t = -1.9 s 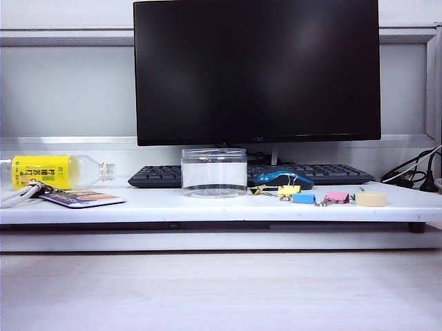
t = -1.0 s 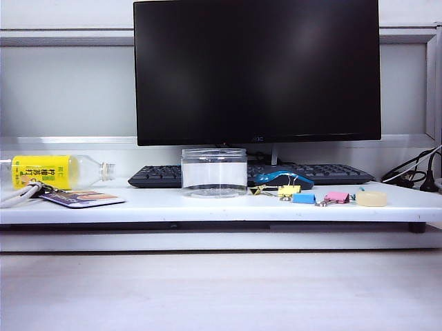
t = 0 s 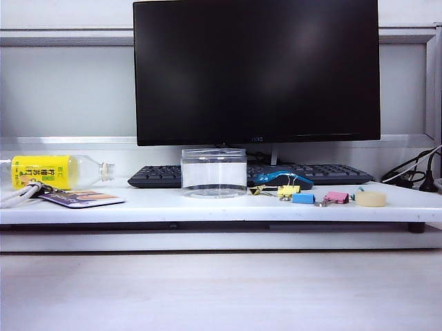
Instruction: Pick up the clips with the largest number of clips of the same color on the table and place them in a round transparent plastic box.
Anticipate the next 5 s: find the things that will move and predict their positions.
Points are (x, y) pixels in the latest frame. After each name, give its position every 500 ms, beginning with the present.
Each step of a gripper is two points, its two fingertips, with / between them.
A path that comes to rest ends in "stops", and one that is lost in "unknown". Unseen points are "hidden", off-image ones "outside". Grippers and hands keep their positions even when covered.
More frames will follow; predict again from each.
yellow binder clip: (292, 188) (292, 188) (292, 188) (292, 188) (292, 188) (292, 188) (292, 188) (292, 188) (292, 188) (290, 184) (280, 174)
robot's left gripper: outside outside (1, 64)/outside outside (33, 10)/outside (96, 85)/(129, 24) (110, 73)/(141, 9) (107, 78)/(139, 16) (106, 79)/(138, 17) (105, 81)/(137, 21) (103, 83)/(136, 25)
robot's right gripper: outside (342, 57)/(353, 71) (301, 102)/(310, 114) (299, 131)/(308, 142) (290, 138)/(303, 154) (293, 158)/(308, 169) (292, 166)/(307, 177) (290, 168)/(304, 179) (288, 169)/(294, 174) (282, 181)/(286, 184) (278, 174)/(279, 175)

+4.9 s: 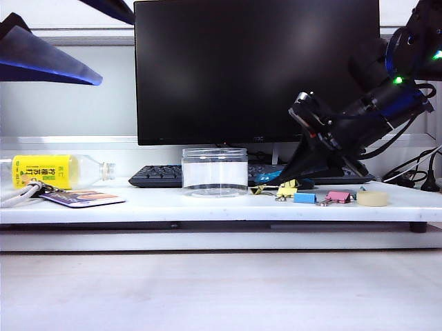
yellow binder clip: (290, 184) (246, 138) (220, 129) (214, 146) (195, 184) (193, 188) stops
yellow binder clip: (260, 190) (260, 190) (260, 190) (260, 190) (260, 190) (260, 190) (260, 190) (260, 190) (260, 190) (258, 190) (257, 180)
robot's left gripper: (104, 82)/(137, 22) (90, 98)/(126, 49) (87, 100)/(124, 54) (85, 104)/(122, 58) (82, 108)/(119, 63) (90, 104)/(122, 53) (92, 105)/(120, 48) (89, 110)/(117, 53) stops
robot's right gripper: (282, 179)/(283, 180) (250, 119)/(251, 121) (204, 111)/(205, 112) (207, 139)/(208, 140) (200, 128)/(211, 141) (234, 101)/(245, 107) (260, 163)/(272, 165) (264, 181)/(281, 181) (265, 195)/(281, 194) (265, 195)/(271, 195) (265, 191)/(269, 191)

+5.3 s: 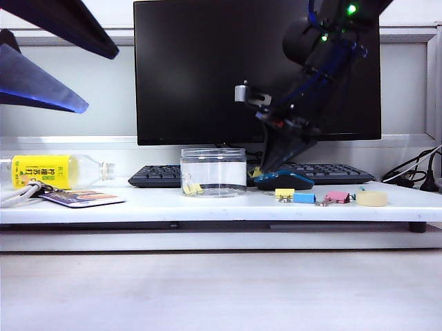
yellow binder clip: (256, 173) (240, 140) (211, 107) (217, 158) (226, 186) stops
robot's left gripper: (89, 109)/(116, 54) (89, 109)/(116, 55) (89, 109)/(116, 55) (85, 115)/(113, 61) (111, 81)/(132, 12) (99, 100)/(114, 42) (92, 110)/(117, 50) (89, 113)/(116, 56) (78, 127)/(105, 71) stops
robot's right gripper: (262, 174)/(266, 174) (261, 128)/(265, 129) (216, 105)/(219, 107) (211, 138)/(215, 140) (209, 137)/(221, 142) (248, 119)/(267, 124) (273, 158)/(298, 161) (258, 178)/(291, 178) (258, 179)/(291, 177) (266, 165)/(303, 166) (260, 165)/(297, 167)

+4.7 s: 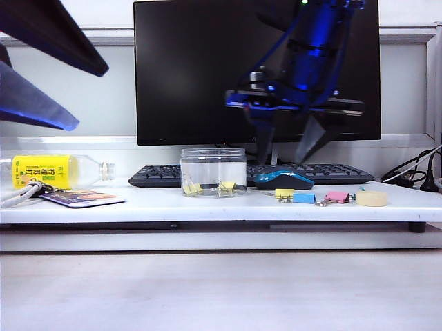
yellow binder clip: (285, 194) (285, 194) (285, 194) (285, 194) (285, 194) (285, 194) (283, 195) (282, 195) (281, 195) (280, 193) (270, 154)
robot's left gripper: (78, 127)/(105, 72) (78, 127)/(105, 71) (78, 127)/(105, 71) (77, 128)/(105, 74) (77, 128)/(105, 75) (77, 128)/(105, 75) (77, 128)/(105, 75) (73, 132)/(101, 79) (72, 134)/(100, 81) stops
robot's right gripper: (261, 164)/(298, 166) (272, 183)/(309, 183) (265, 184)/(303, 185) (268, 197)/(302, 197) (270, 198)/(295, 198) (269, 199)/(295, 199) (267, 201)/(294, 201) (267, 201)/(294, 201) (271, 201)/(291, 201) (270, 199)/(290, 199) (258, 152)/(276, 152)

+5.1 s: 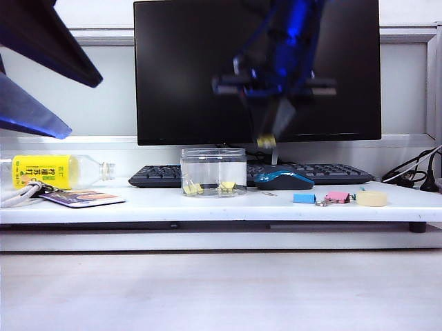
yellow binder clip: (266, 141) (230, 126) (212, 150) (224, 184) stops
robot's left gripper: (70, 136)/(98, 83) (72, 134)/(100, 81) (72, 134)/(100, 81) (72, 134)/(100, 81) (69, 40)/outside outside outside outside outside/(3, 30) (14, 93)/(15, 92) (15, 147)/(16, 147)
robot's right gripper: (256, 143)/(273, 143) (219, 108)/(235, 112) (202, 152)/(218, 155) (191, 148)/(217, 154) outside outside outside outside (415, 74)/(417, 74) (418, 121)/(419, 122) (434, 167)/(435, 167)

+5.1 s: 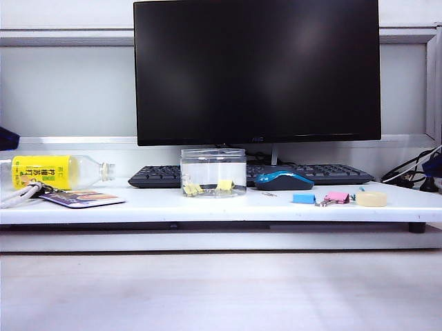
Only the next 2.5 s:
robot's left gripper: (15, 146)/(16, 146) (14, 146)/(16, 146) (14, 146)/(16, 146) outside outside outside
robot's right gripper: (435, 167)/(436, 167) (435, 166)/(436, 166) (435, 166)/(436, 166) outside outside outside

